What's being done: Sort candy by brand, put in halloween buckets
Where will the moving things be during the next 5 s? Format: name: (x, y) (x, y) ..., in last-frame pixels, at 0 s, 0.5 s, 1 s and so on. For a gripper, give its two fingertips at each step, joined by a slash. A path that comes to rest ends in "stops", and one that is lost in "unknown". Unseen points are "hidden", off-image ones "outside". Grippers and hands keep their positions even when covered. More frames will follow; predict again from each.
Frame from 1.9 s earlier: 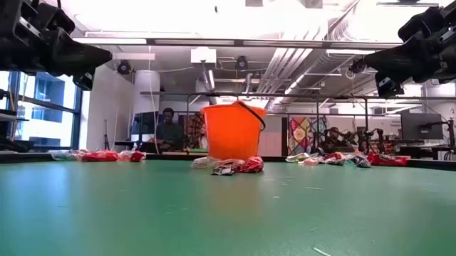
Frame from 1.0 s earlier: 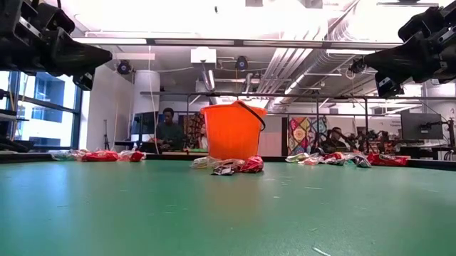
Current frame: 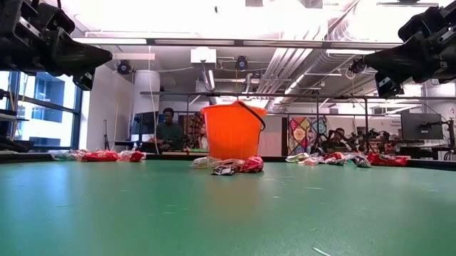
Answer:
robot's right gripper: (366, 62)/(366, 62) (366, 62)/(366, 62) (366, 62)/(366, 62) (369, 5)/(369, 5) (322, 49)/(323, 51) (309, 111)/(318, 114) (316, 154)/(326, 155) (313, 161)/(322, 162) (301, 147)/(309, 148) (308, 160)/(316, 159) (310, 166)/(314, 166)

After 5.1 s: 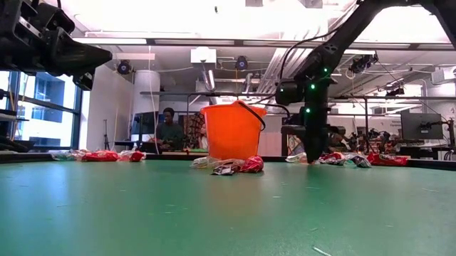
pink candy in clear wrapper: (309, 161) (290, 99) hidden hidden hidden hidden hidden hidden hidden hidden hidden
robot's left gripper: (112, 57)/(112, 57) (112, 57)/(112, 57) (112, 57)/(112, 57) (112, 57)/(112, 57) (112, 57)/(112, 57) (112, 57)/(112, 57) (112, 57)/(112, 57) (112, 57)/(112, 57) (112, 55)/(112, 55) (124, 8)/(124, 8) outside
robot's right gripper: (314, 165)/(315, 165) (290, 92)/(290, 92) (197, 22)/(197, 22) outside outside outside outside outside outside outside (350, 37)/(350, 37)

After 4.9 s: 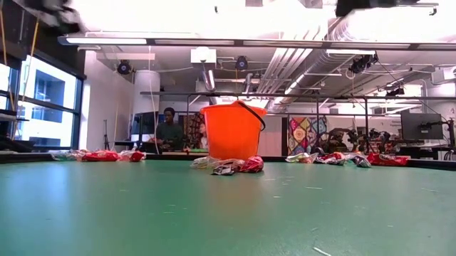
robot's left gripper: (29, 2)/(29, 1) outside outside outside outside outside (132, 90)/(132, 90) (129, 131)/(134, 130) (120, 135)/(133, 135) (120, 143)/(133, 143) (121, 156)/(135, 158)
robot's right gripper: (343, 26)/(343, 26) (348, 57)/(348, 57) (335, 60)/(335, 60) (321, 51)/(321, 51) (289, 13)/(289, 13) (240, 31)/(240, 31) (241, 53)/(241, 53) (244, 57)/(244, 57) (246, 62)/(246, 62) stops

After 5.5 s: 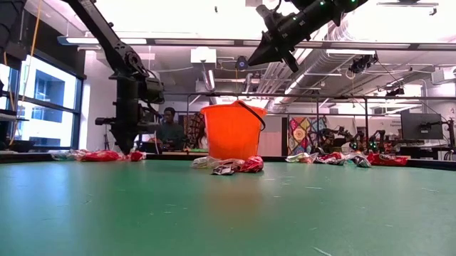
red candy in clear wrapper: (127, 155) (71, 79) (14, 2) hidden hidden hidden hidden hidden hidden hidden hidden
yellow candy in clear wrapper: (297, 158) (297, 158) (297, 158) (297, 158) (297, 158) (297, 158) (296, 156) (295, 155) (293, 155) (293, 126) (270, 59)
robot's left gripper: (124, 154)/(125, 155) (140, 109)/(140, 109) outside outside (49, 21)/outside (132, 74)/(135, 63) (139, 75)/(142, 65) (142, 74)/(144, 65) (143, 74)/(147, 64) (154, 56)/(158, 45) (155, 46)/(159, 36)
robot's right gripper: (248, 65)/(248, 65) (248, 65)/(248, 65) (246, 62)/(246, 62) (246, 62)/(246, 62) (272, 80)/(278, 85) (285, 129)/(300, 133) (286, 149)/(298, 155) (293, 152)/(302, 156) (292, 161)/(298, 164) (294, 132)/(294, 132) (271, 59)/(271, 59)

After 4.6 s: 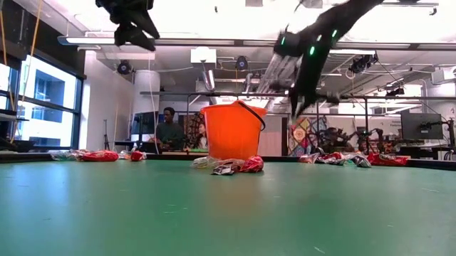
yellow candy in clear wrapper: (294, 116) (264, 45) (165, 23) hidden hidden hidden hidden hidden hidden hidden hidden
green candy in clear wrapper: (63, 155) (63, 155) (63, 155) (63, 155) (63, 155) (63, 155) (63, 155) (63, 155) (63, 155) (65, 155) (61, 126)
robot's left gripper: (155, 50)/(159, 39) (156, 46)/(158, 35) (154, 26)/(155, 6) (152, 19)/outside (154, 17)/outside (143, 13)/outside (124, 72)/(130, 65) (84, 126)/(98, 131) (68, 145)/(84, 152) (54, 154)/(68, 162) (71, 140)/(72, 141)
robot's right gripper: (293, 115)/(293, 115) (256, 46)/(256, 46) (155, 20)/(155, 21) outside outside outside/(70, 30) (252, 84)/(248, 99) (279, 96)/(276, 111) (268, 102)/(268, 115) (258, 102)/(262, 113) (258, 102)/(263, 114)

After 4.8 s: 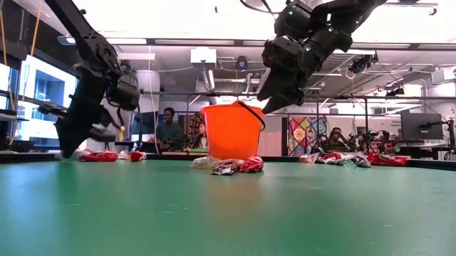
green candy in clear wrapper: (68, 155) (51, 83) hidden hidden hidden hidden hidden hidden hidden hidden hidden
green candy in clear wrapper: (349, 160) (349, 160) (349, 160) (349, 160) (349, 160) (349, 160) (349, 160) (349, 160) (349, 159) (347, 152) (314, 100)
robot's left gripper: (67, 156)/(68, 156) (69, 96)/(69, 96) outside outside outside (102, 60)/(103, 34) (141, 80)/(148, 69) (148, 79)/(154, 69) (148, 79)/(154, 69) (150, 77)/(156, 67) (154, 61)/(160, 49)
robot's right gripper: (258, 102)/(263, 114) (258, 102)/(262, 113) (259, 106)/(264, 116) (255, 97)/(260, 108) (256, 82)/(260, 94) (315, 115)/(331, 117) (338, 140)/(359, 143) (343, 147)/(359, 155) (342, 154)/(356, 163) (344, 157)/(345, 157) (320, 112)/(321, 112)

